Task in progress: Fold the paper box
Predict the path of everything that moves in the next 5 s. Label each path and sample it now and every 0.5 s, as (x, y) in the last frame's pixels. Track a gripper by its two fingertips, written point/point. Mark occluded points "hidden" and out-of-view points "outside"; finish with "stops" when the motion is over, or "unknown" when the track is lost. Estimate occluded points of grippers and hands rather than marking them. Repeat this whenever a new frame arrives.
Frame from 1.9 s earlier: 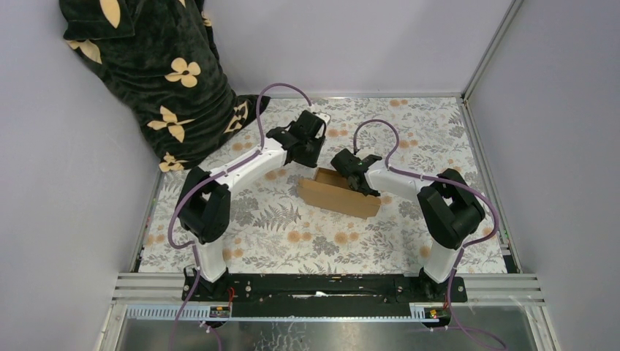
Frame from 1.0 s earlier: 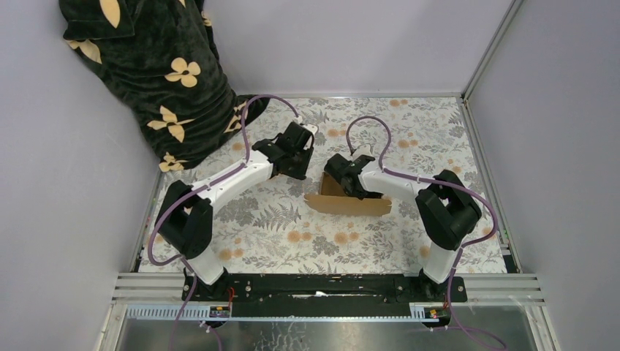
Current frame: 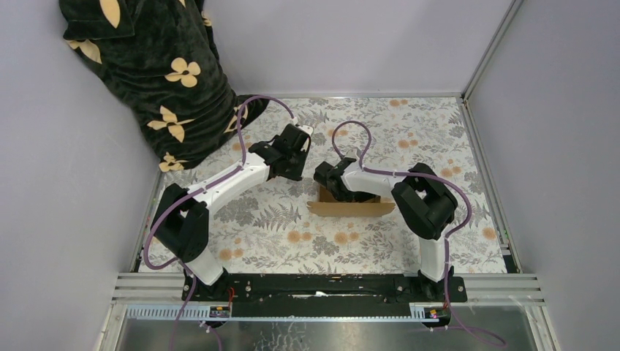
robot's left gripper: (293, 173)/(298, 174) (293, 173)/(298, 174) (293, 173)/(297, 174) (293, 173)/(297, 175) (285, 168)/(291, 170) (280, 172)/(286, 173) (281, 173)/(286, 174) (282, 174)/(288, 175) (282, 176)/(288, 177) stops
robot's right gripper: (380, 192)/(382, 192) (381, 201)/(383, 201) (368, 189)/(377, 192) (383, 188)/(393, 191) (381, 182)/(390, 184) (358, 174)/(369, 172) (358, 178)/(367, 176) (378, 188)/(387, 190) (370, 174)/(381, 177) (361, 169)/(370, 165) (352, 171)/(360, 165)

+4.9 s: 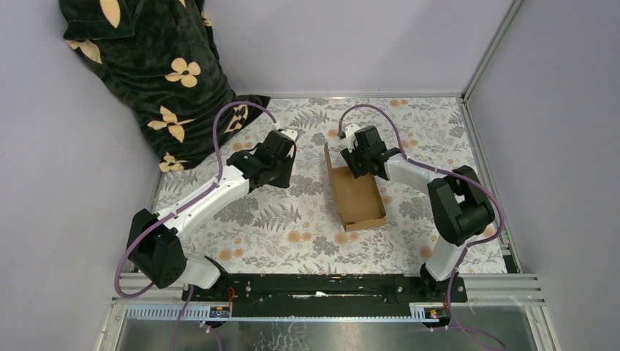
brown cardboard box: (356, 193) (357, 191) (357, 191) (357, 191) (355, 193) (341, 203) (328, 213) stops
robot's left gripper: (282, 179)/(287, 181) (282, 181)/(288, 182) (282, 181)/(287, 182) (282, 181)/(288, 183) (282, 181)/(287, 183) (282, 181)/(287, 182) (280, 180)/(286, 181) (279, 178)/(285, 180) (278, 178)/(284, 180) (266, 175)/(275, 177) (268, 175)/(276, 177)
robot's right gripper: (353, 169)/(361, 164) (352, 168)/(360, 162) (360, 161)/(370, 156) (366, 166)/(375, 163) (369, 171)/(374, 169) (379, 178)/(379, 178) (357, 207)/(370, 214) (346, 189)/(370, 181) (333, 188)/(349, 174) (334, 192)/(345, 182) (333, 190)/(343, 182)

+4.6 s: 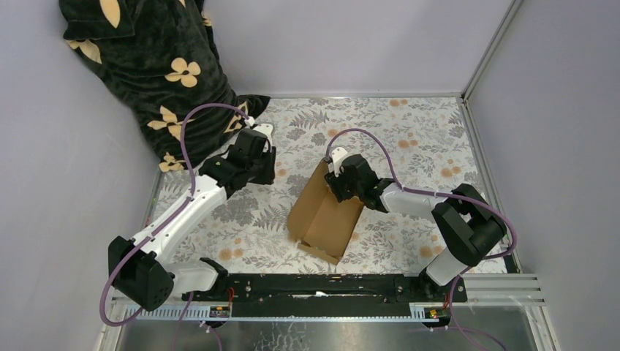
brown cardboard box: (325, 215) (325, 215) (325, 215) (322, 205) (338, 192) (347, 171) stops
robot's left gripper: (266, 174)/(275, 175) (268, 176)/(277, 177) (268, 176)/(277, 177) (268, 176)/(277, 177) (266, 176)/(275, 177) (279, 195)/(287, 195) (288, 183)/(296, 182) (296, 180)/(306, 178) (299, 179)/(308, 176) (301, 176)/(310, 173) (307, 174)/(314, 172)
robot's right gripper: (333, 190)/(344, 181) (333, 191)/(343, 183) (334, 193)/(343, 187) (342, 191)/(347, 188) (368, 189)/(373, 189) (377, 192)/(379, 193) (378, 196)/(381, 197) (377, 192)/(380, 193) (374, 193)/(383, 195) stops

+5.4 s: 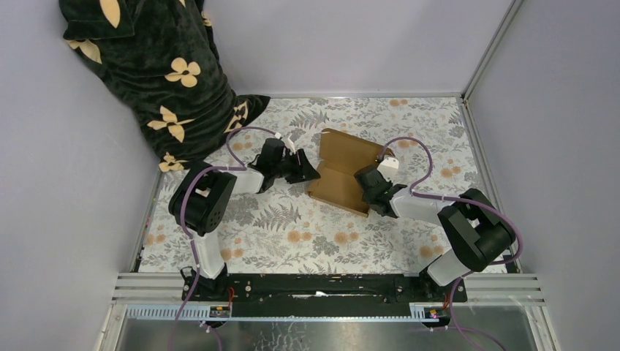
robot's left gripper: (313, 176)/(320, 174) (315, 177)/(323, 175) (318, 174)/(326, 174) (313, 172)/(320, 171) (308, 172)/(315, 170) (303, 167)/(307, 166) (301, 179)/(305, 177) (304, 177)/(308, 176) (308, 178)/(312, 177) (312, 174)/(316, 173) (315, 175)/(320, 175)

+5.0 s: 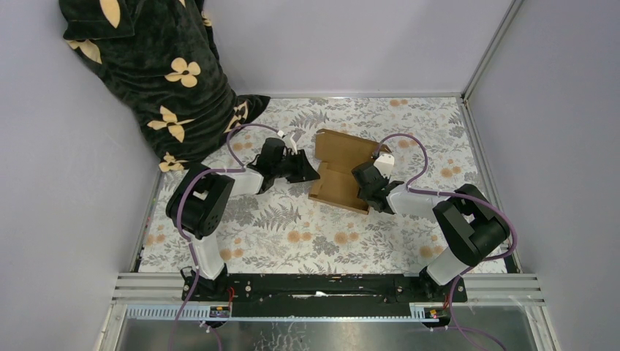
robot's right gripper: (365, 190)/(374, 193) (365, 190)/(374, 192) (365, 190)/(374, 192) (365, 190)/(374, 192) (365, 190)/(374, 192) (363, 190)/(373, 192) (363, 190)/(373, 192) (362, 193)/(378, 195) (354, 184)/(369, 185) (347, 189)/(359, 190) (346, 188)/(358, 189)

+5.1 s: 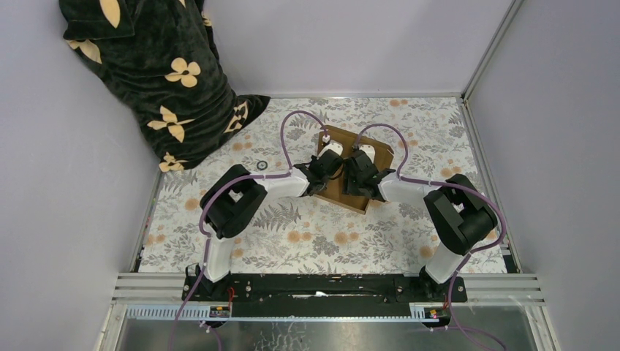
robot's left gripper: (315, 177)/(315, 177) (313, 177)/(313, 177) (312, 176)/(314, 177) (311, 176)/(315, 177) (312, 176)/(317, 178) (312, 171)/(318, 173) (310, 169)/(316, 171) (314, 167)/(320, 169) stops

